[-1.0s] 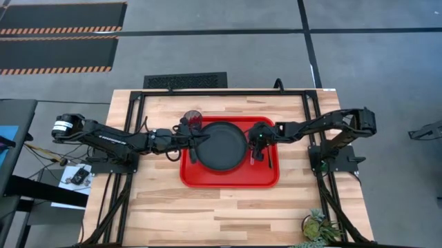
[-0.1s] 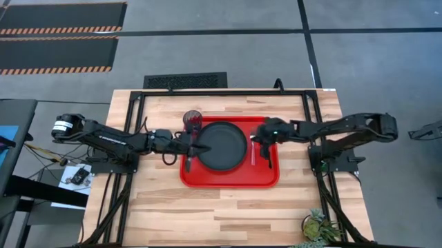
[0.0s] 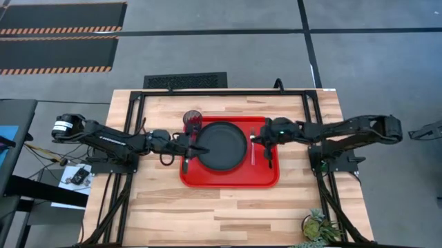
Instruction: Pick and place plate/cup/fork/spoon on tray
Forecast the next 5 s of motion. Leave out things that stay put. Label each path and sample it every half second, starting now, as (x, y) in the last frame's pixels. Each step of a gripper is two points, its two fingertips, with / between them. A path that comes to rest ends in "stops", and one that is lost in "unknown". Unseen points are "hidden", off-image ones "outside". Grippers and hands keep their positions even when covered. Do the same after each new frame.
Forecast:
robot's left gripper: (210, 150)/(210, 150) (194, 145)/(194, 145) (182, 138)/(182, 138) (172, 134)/(172, 134) stops
robot's right gripper: (251, 141)/(251, 141) (257, 137)/(257, 137) (266, 133)/(267, 133) (274, 134)/(274, 134) stops

